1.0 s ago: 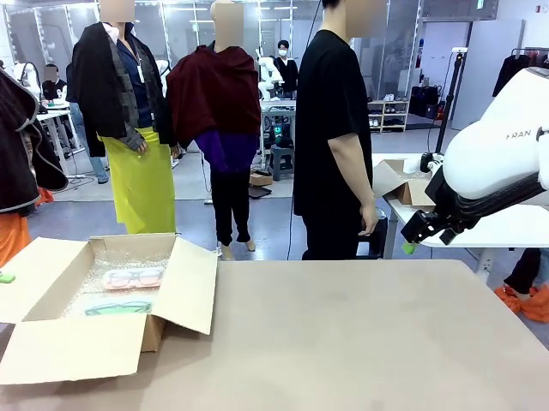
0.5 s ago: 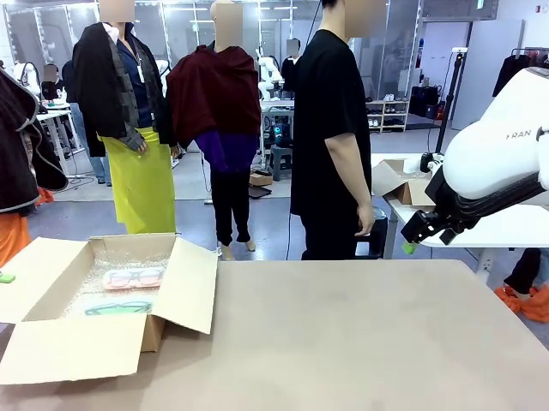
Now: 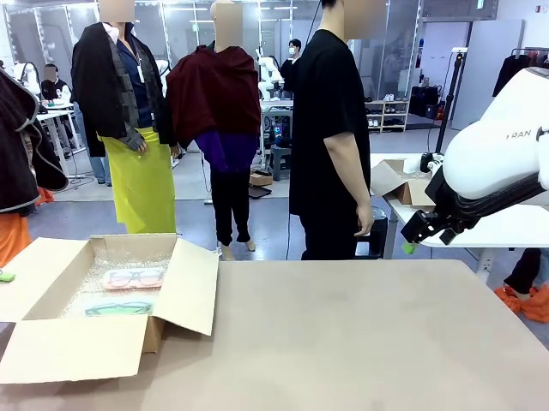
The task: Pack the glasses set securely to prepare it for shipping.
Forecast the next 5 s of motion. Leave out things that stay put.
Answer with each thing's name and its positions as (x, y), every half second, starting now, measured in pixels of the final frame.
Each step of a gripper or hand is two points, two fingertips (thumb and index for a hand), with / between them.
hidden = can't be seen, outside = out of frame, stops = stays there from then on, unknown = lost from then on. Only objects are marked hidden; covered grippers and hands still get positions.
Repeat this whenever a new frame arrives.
empty cardboard box lined with bubble wrap: (417, 182) (417, 182) (417, 182) (417, 182) (416, 183) (413, 180) (411, 173) (399, 169) (338, 200) (286, 247) (265, 284)
hand on the left: (371, 225)/(363, 235) (373, 223)/(365, 233) (385, 207)/(377, 216) (402, 176)/(394, 185) (399, 174)/(390, 182) (394, 172)/(385, 182) (389, 166)/(381, 176) (366, 161)/(359, 174) (286, 185)/(268, 206) (227, 203)/(205, 217) (203, 210)/(187, 208)
hand on the right: outside outside outside (403, 146)/(413, 149) (425, 154)/(438, 156) (423, 157)/(435, 158) (423, 151)/(434, 148) (399, 151)/(410, 149) (352, 180)/(363, 182) (322, 215)/(336, 222) (310, 238)/(329, 248)
robot's left gripper: (8, 274)/(9, 290) (4, 267)/(5, 288) outside outside outside (28, 275)/(32, 260) (77, 296)/(84, 267) (90, 289)/(93, 261) stops

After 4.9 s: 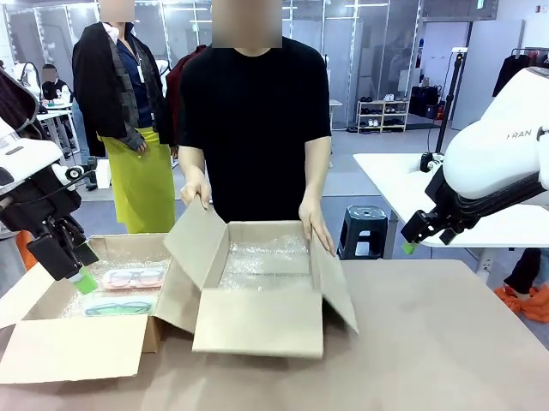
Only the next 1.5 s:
empty cardboard box lined with bubble wrap: (265, 282) (264, 295) stops
hand on the left: (206, 206)/(190, 205) (194, 223)/(176, 222) (227, 207)/(216, 211) (263, 187)/(259, 196)
hand on the right: (308, 238)/(328, 250) (318, 237)/(333, 239) (331, 227)/(340, 230) (342, 218)/(346, 224)

